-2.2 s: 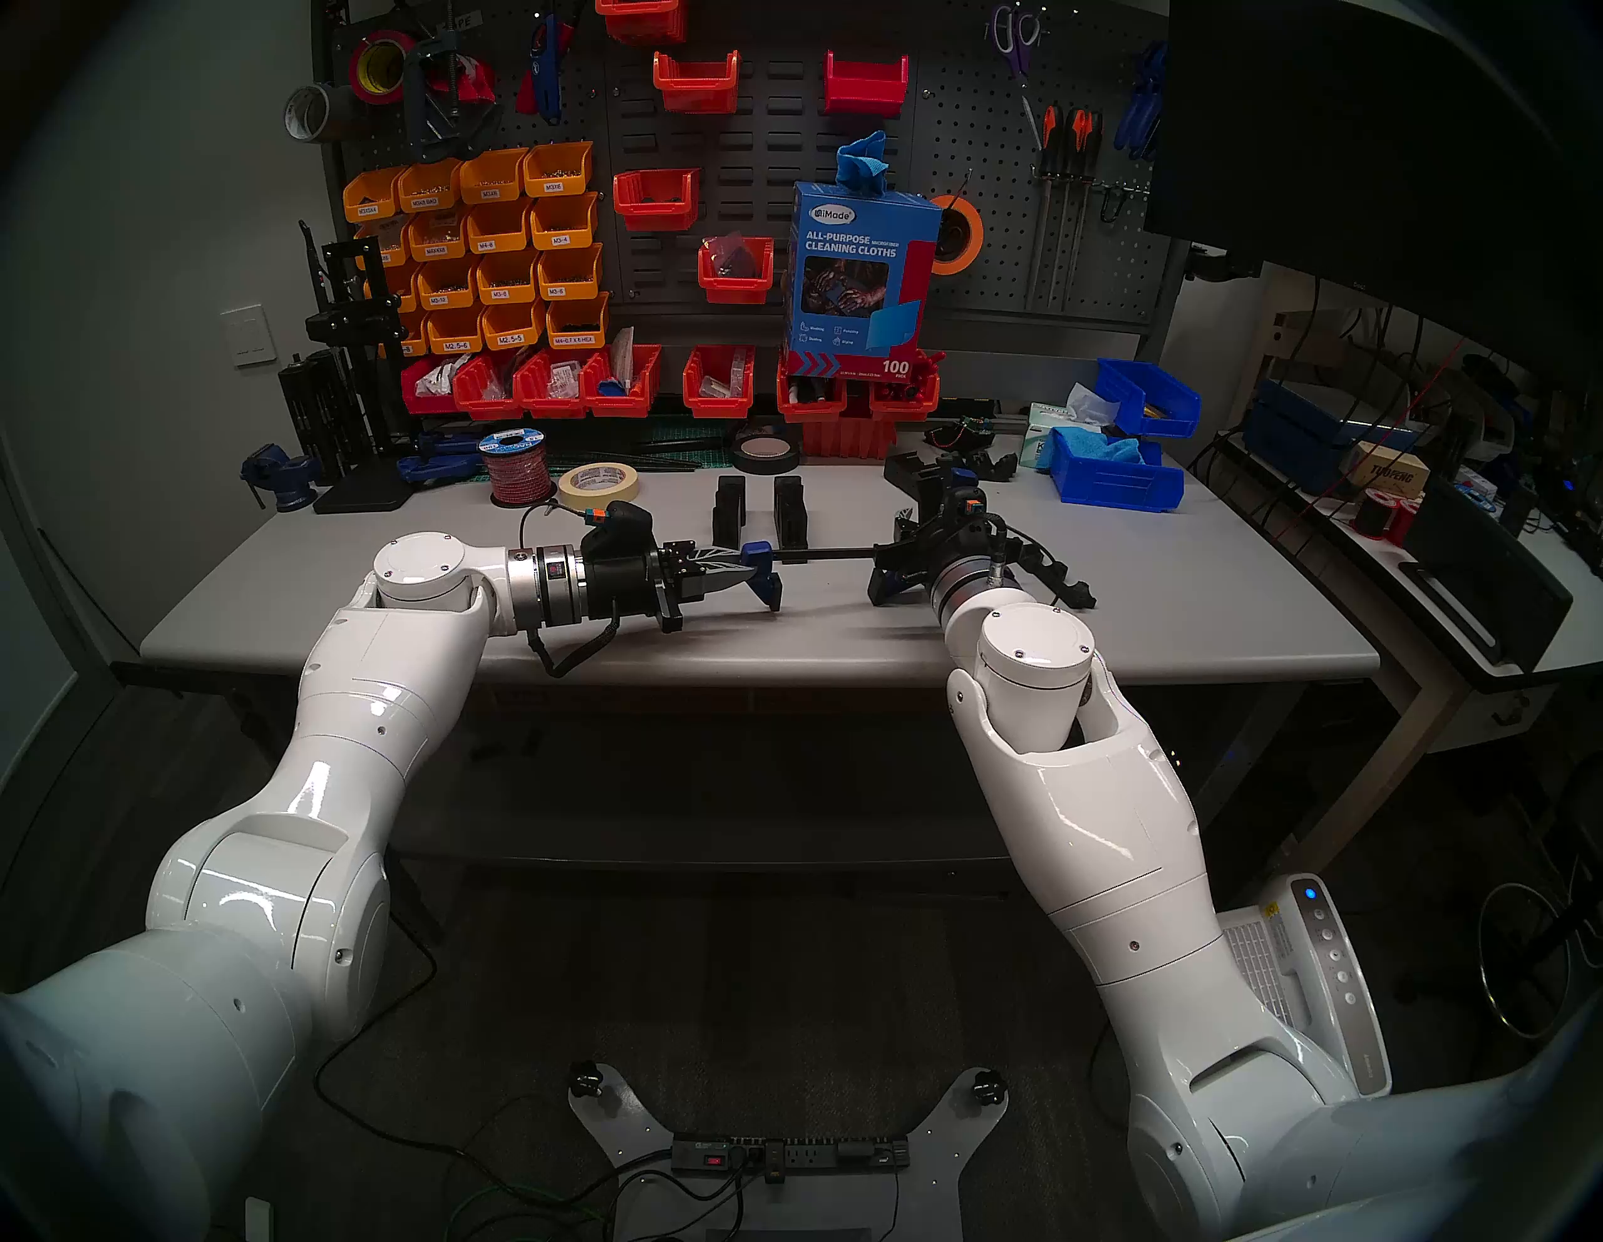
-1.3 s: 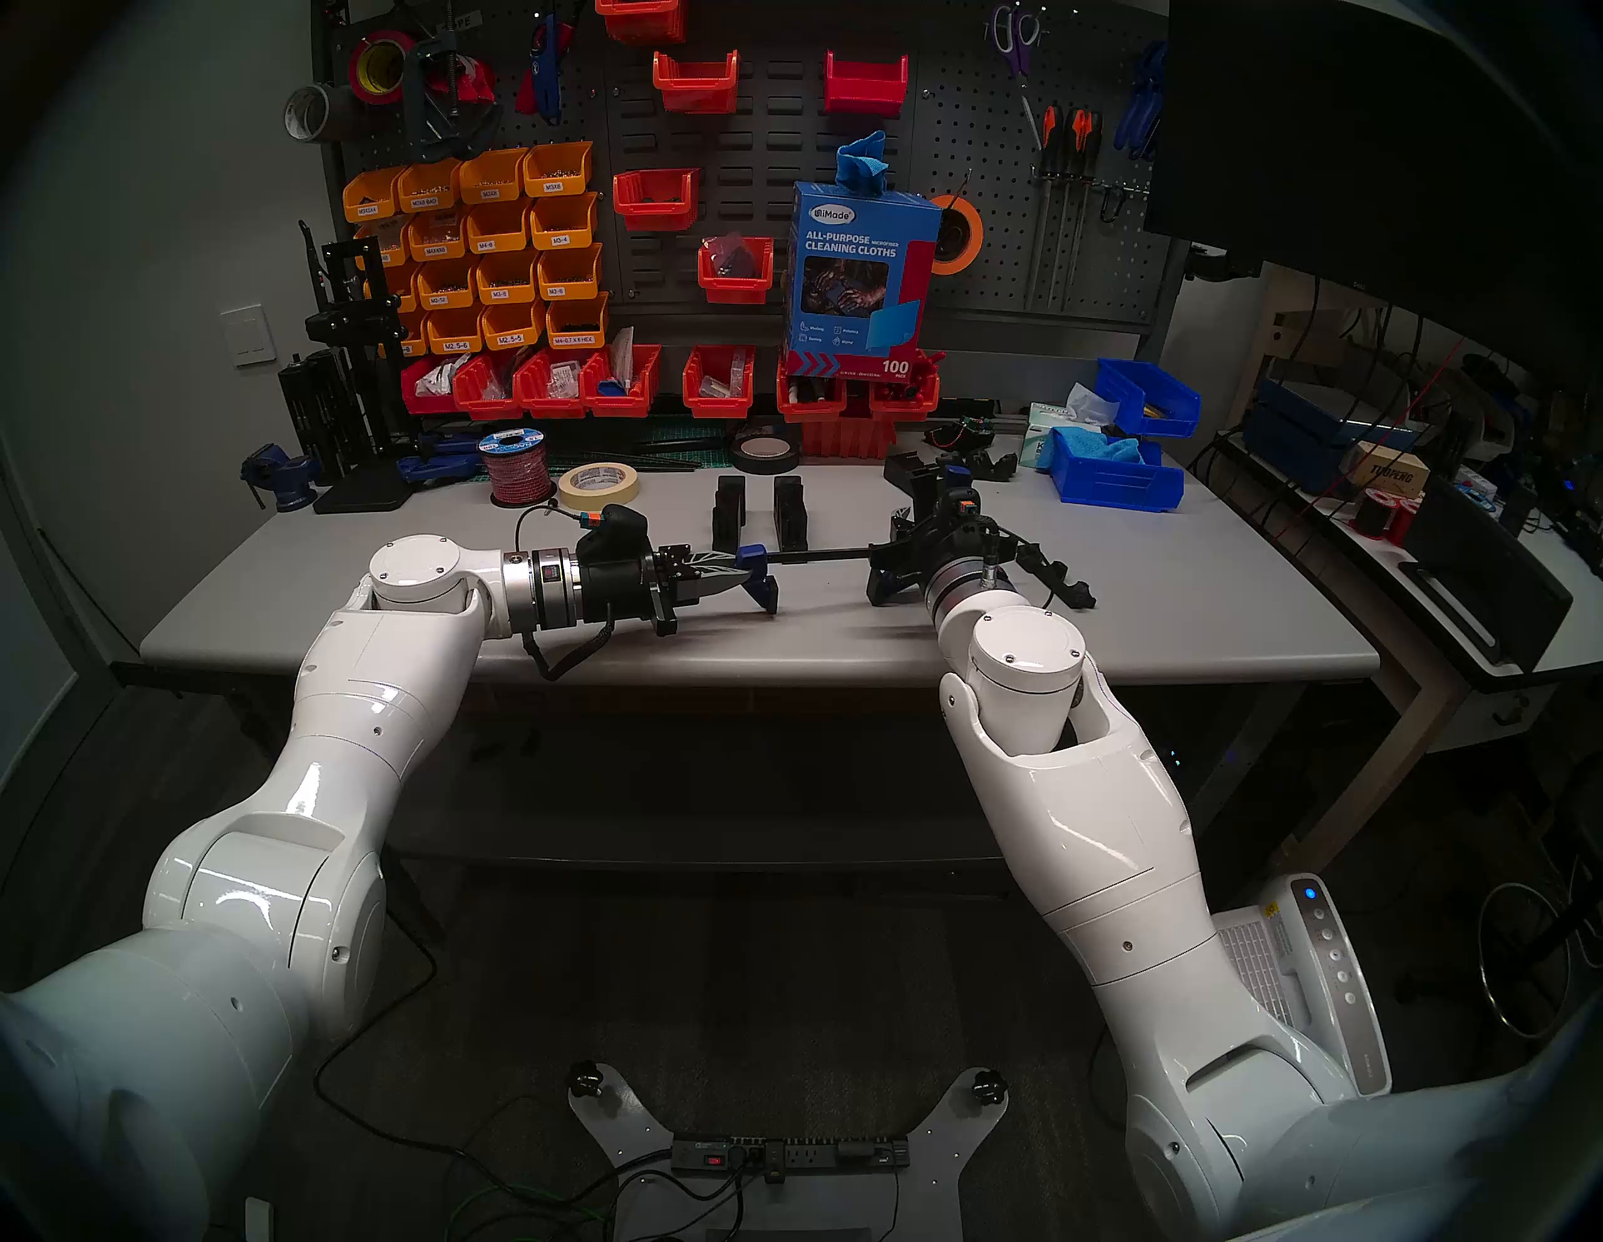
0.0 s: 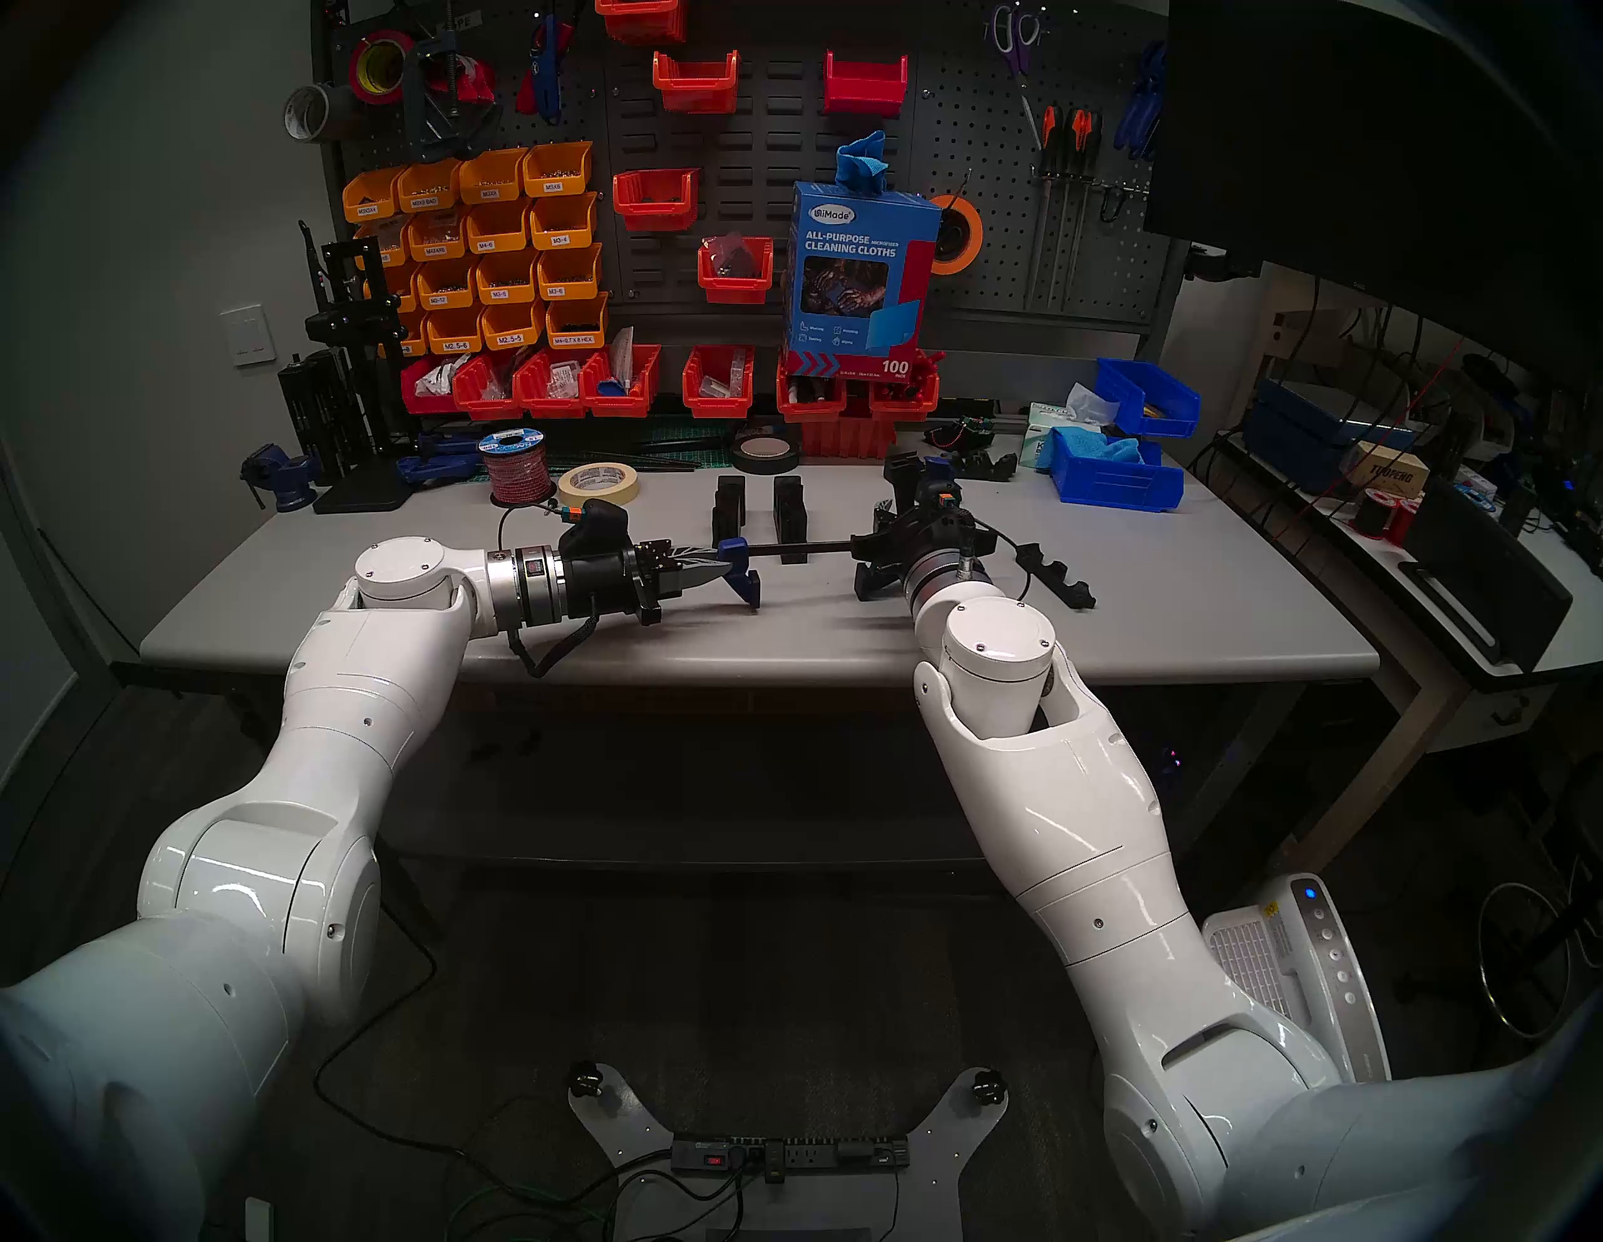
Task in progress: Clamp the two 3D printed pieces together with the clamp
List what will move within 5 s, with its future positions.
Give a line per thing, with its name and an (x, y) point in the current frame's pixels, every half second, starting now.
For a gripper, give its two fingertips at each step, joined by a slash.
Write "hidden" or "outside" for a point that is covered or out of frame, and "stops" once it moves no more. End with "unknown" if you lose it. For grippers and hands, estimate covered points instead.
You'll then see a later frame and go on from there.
blue and black bar clamp: (859, 546) (842, 536) (829, 526) (822, 511) (814, 496) (807, 480) (800, 464) (794, 456) stops
robot's left gripper: (689, 560)/(690, 563) (671, 546)/(673, 548) (661, 536)/(663, 538) (656, 523)/(658, 525) (652, 507)/(654, 510) (644, 484)/(646, 487) (636, 468)/(638, 471) stops
robot's right gripper: (927, 515)/(891, 516) (910, 511)/(875, 513) (896, 502)/(862, 504) (890, 487)/(856, 488) (886, 471)/(852, 473) (880, 450)/(846, 452) (872, 438)/(837, 440) (866, 432)/(832, 436) stops

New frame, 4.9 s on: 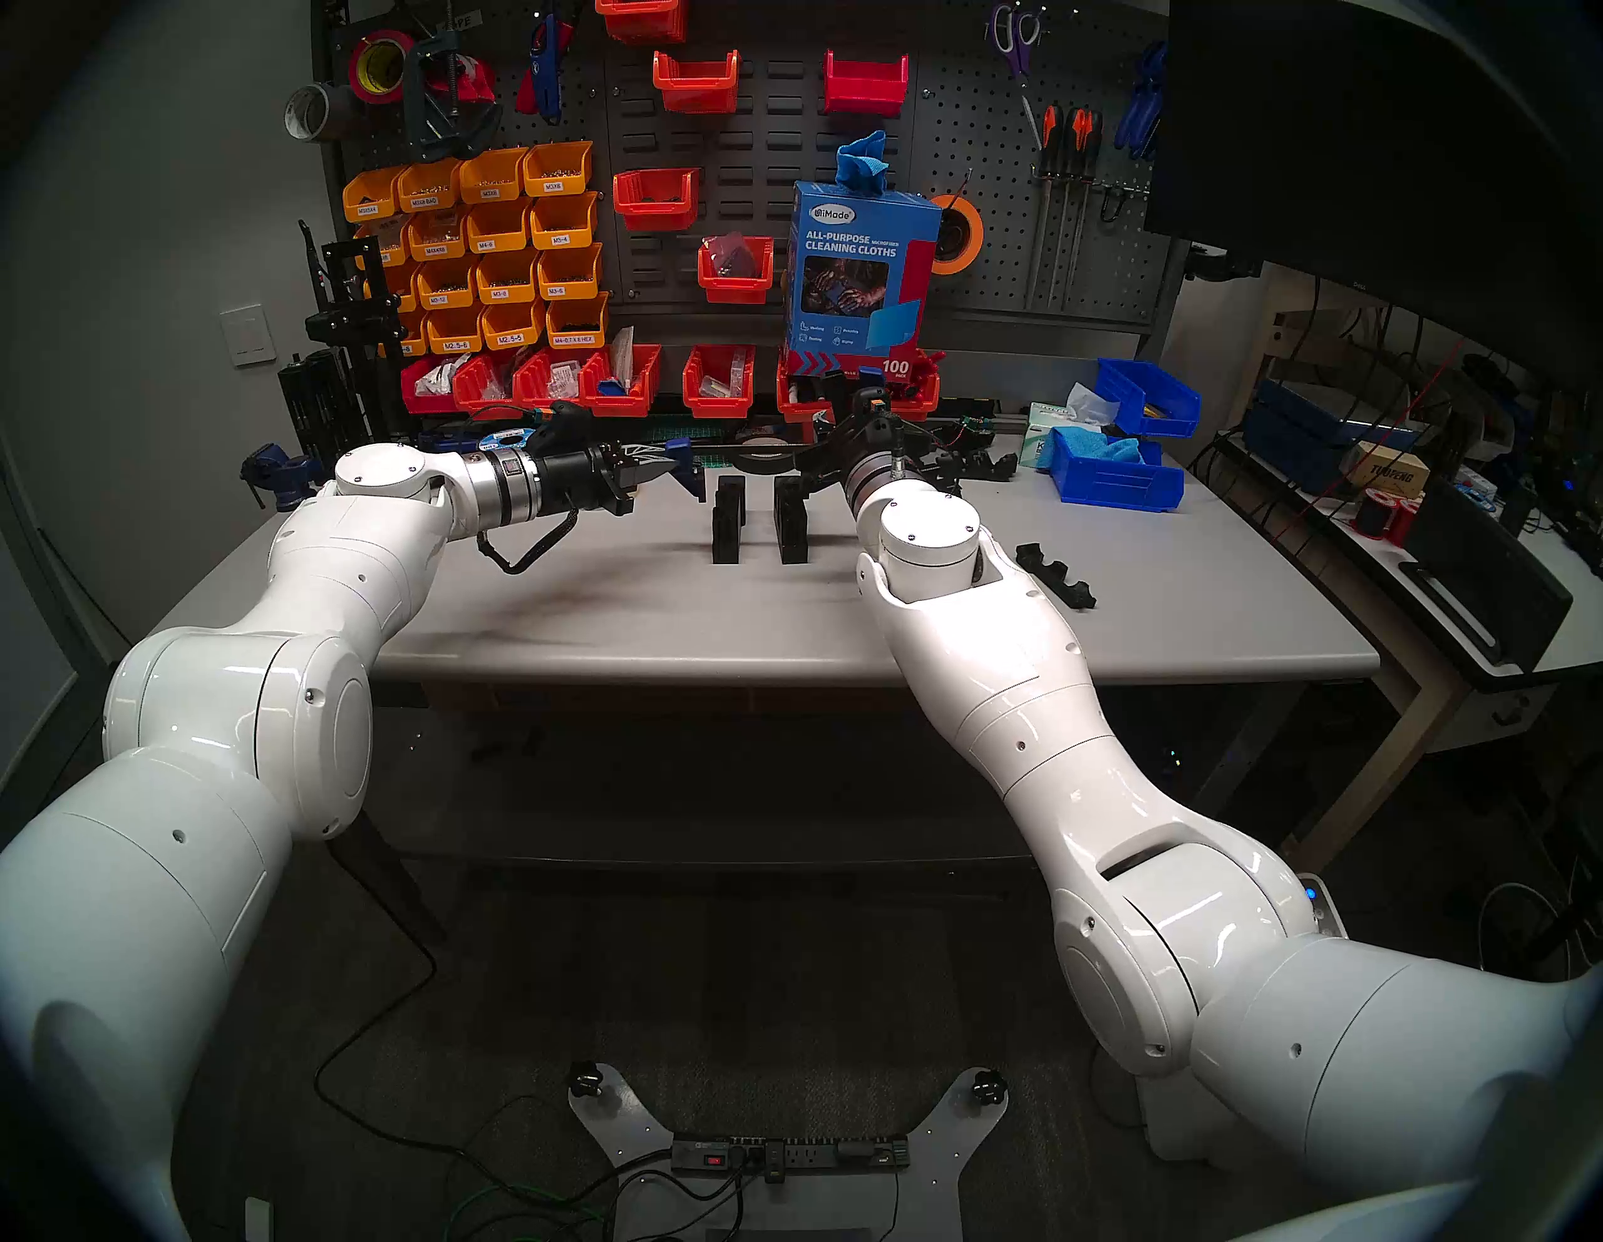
blue and black bar clamp: (797, 448) (799, 452) (802, 456) (804, 462) (806, 471) (809, 487) stops
robot's left gripper: (640, 458)/(641, 459) (644, 460)/(645, 461) (648, 466)/(649, 468) (648, 474)/(649, 475) (650, 482)/(651, 483) (654, 495)/(656, 496) stops
robot's right gripper: (864, 421)/(831, 425) (866, 421)/(833, 425) (867, 428)/(835, 432) (864, 437)/(833, 442) (864, 444)/(833, 449) (866, 461)/(835, 465) stops

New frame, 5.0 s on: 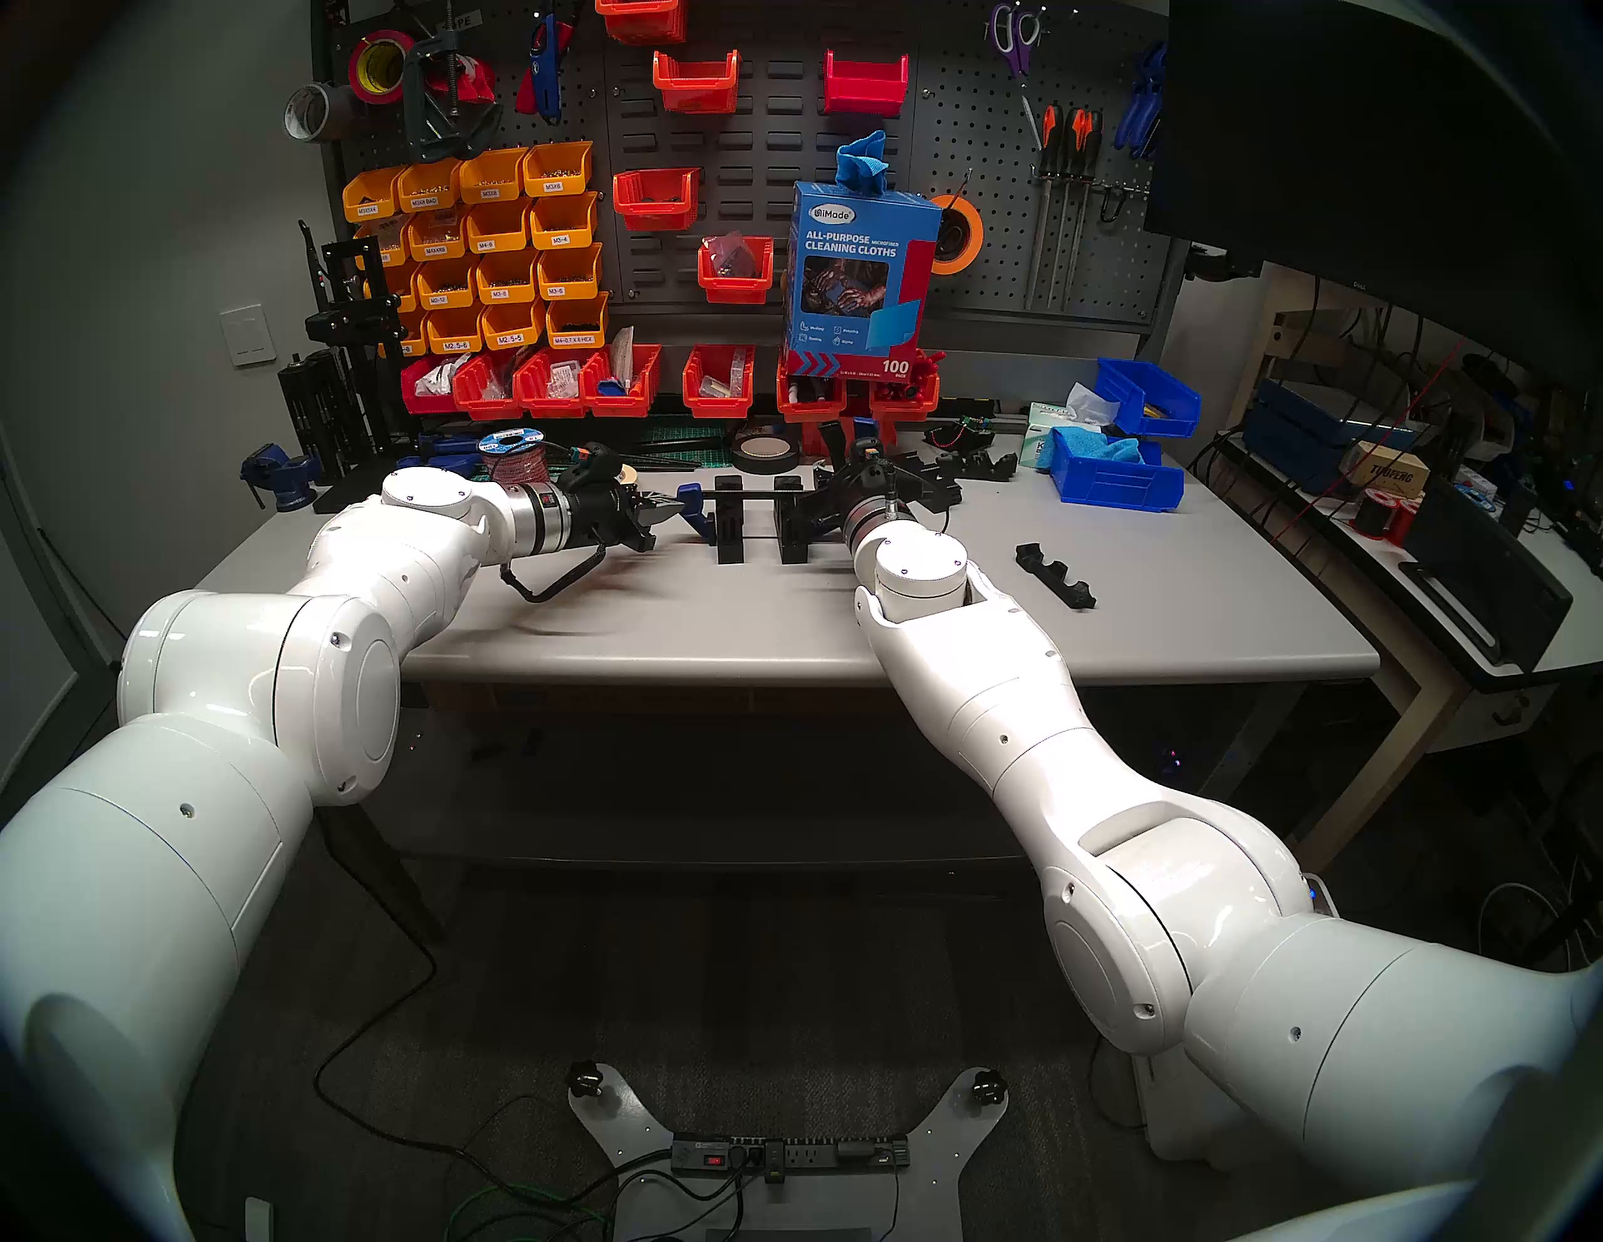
black 3D printed piece: (792, 518) (775, 518) (765, 518) stops
robot's right gripper: (860, 469)/(829, 473) (845, 469)/(815, 473) (837, 469)/(806, 473) (831, 469)/(801, 472) (829, 468)/(798, 472) (826, 469)/(795, 472) (825, 469)/(794, 472) (824, 468)/(793, 472) (819, 469)/(785, 474) (824, 468)/(761, 478) (824, 466)/(761, 477)

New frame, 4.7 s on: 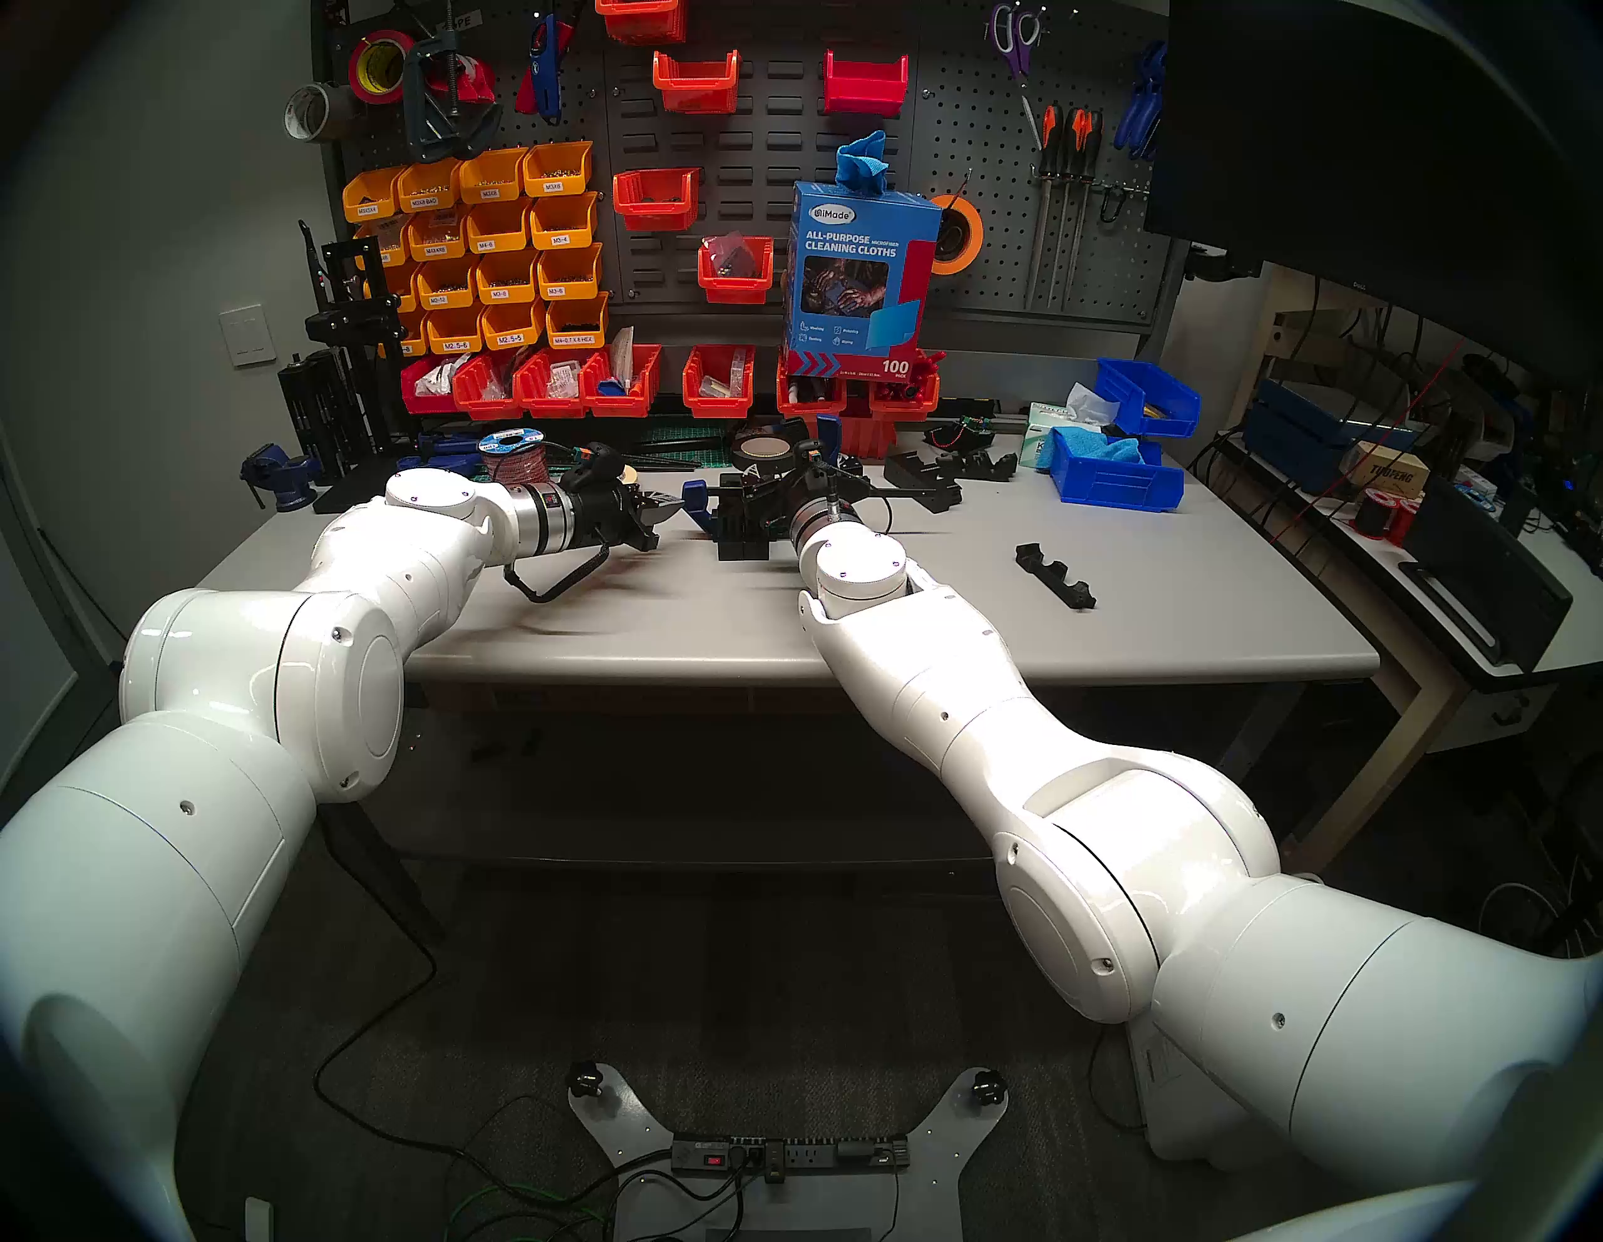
robot's left gripper: (656, 501)/(657, 502) (656, 501)/(657, 503) (656, 501)/(658, 502) (658, 501)/(660, 503) (659, 502)/(660, 503) (661, 507)/(662, 508) (679, 525)/(681, 526) stops
robot's right gripper: (824, 467)/(761, 478) (824, 465)/(761, 476) (829, 467)/(766, 475) (832, 471)/(768, 472) (834, 475)/(769, 474) (837, 478)/(771, 475) (844, 468)/(777, 465) (845, 457)/(779, 454) (844, 434)/(776, 432) (843, 412)/(774, 409) (852, 369)/(780, 367)

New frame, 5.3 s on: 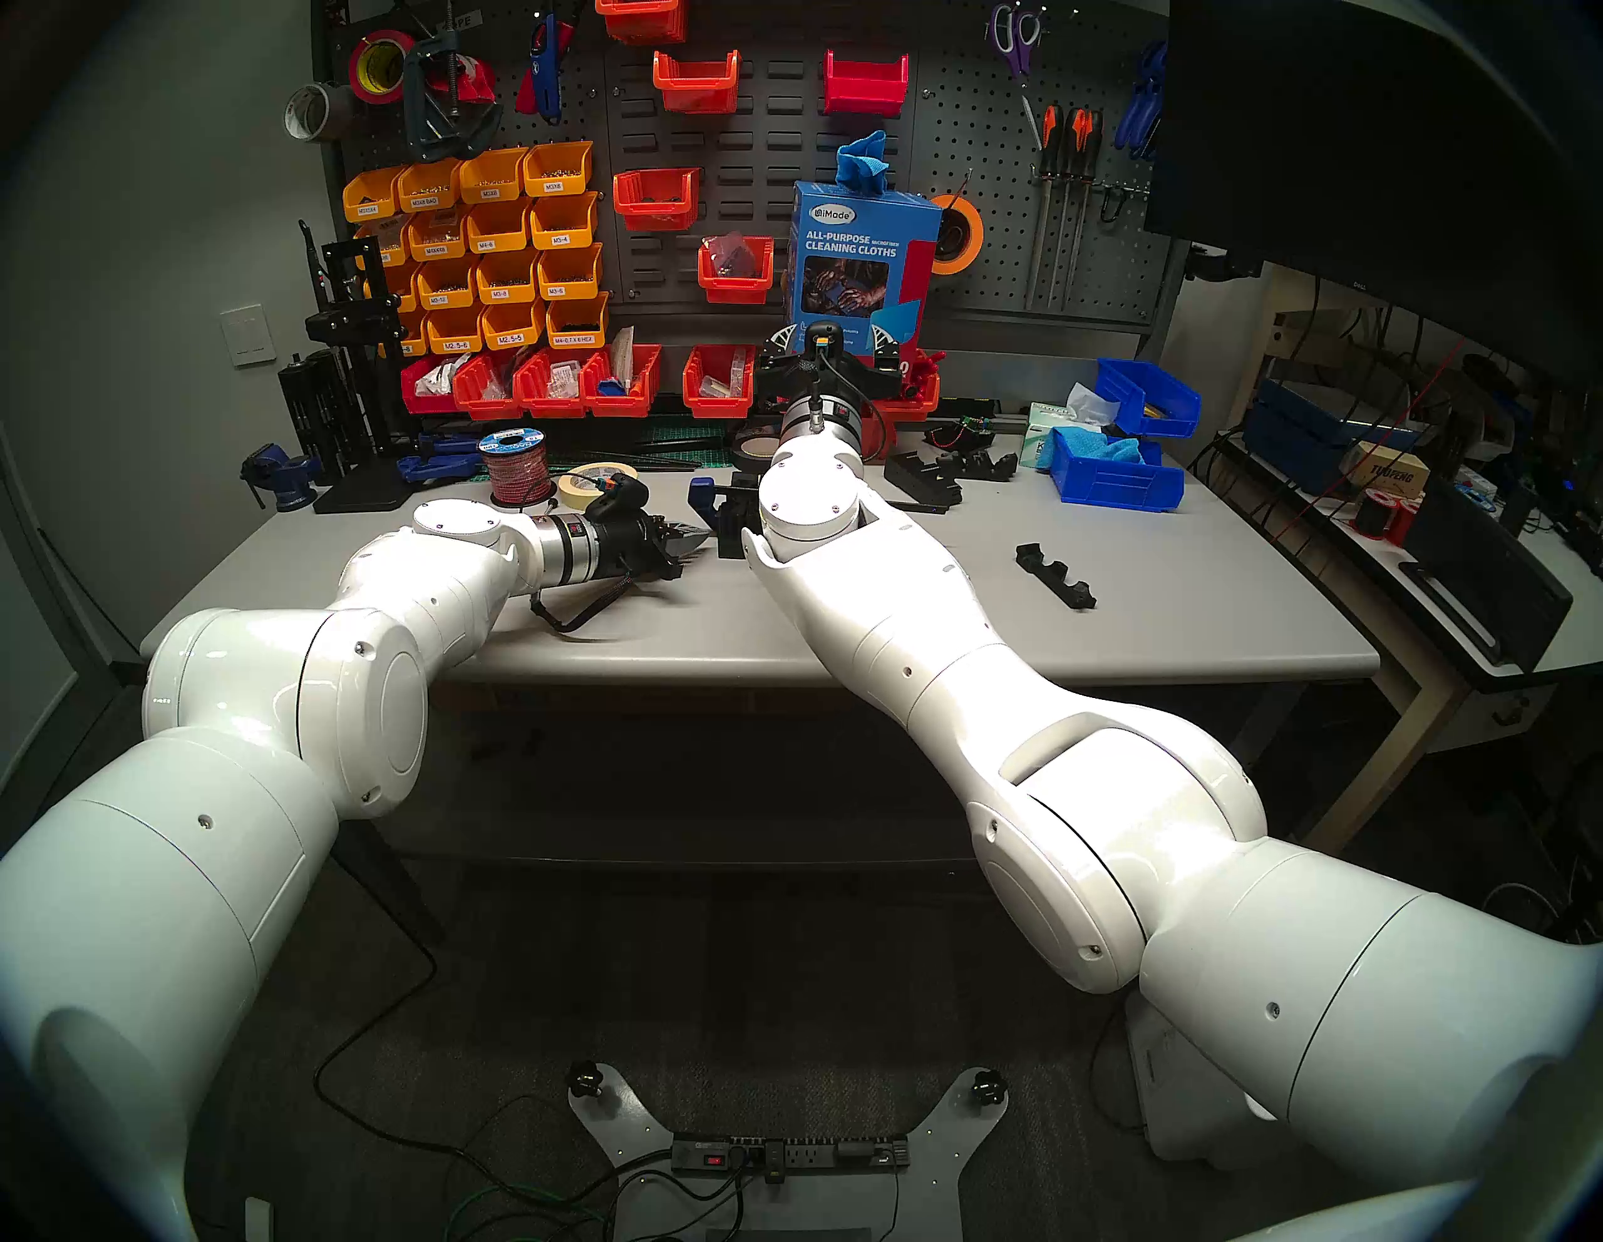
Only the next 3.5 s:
robot's left gripper: (680, 533)/(682, 534) (678, 529)/(680, 531) (672, 528)/(674, 529) (656, 511)/(657, 512) (609, 470)/(610, 471) (568, 430)/(570, 431) stops
robot's right gripper: (867, 345)/(794, 343) (911, 322)/(837, 320) (961, 315)/(886, 310) (1011, 329)/(936, 323) (1053, 349)/(977, 341) (1094, 385)/(1017, 376) (1109, 425)/(1031, 414) (1105, 435)/(1026, 426)

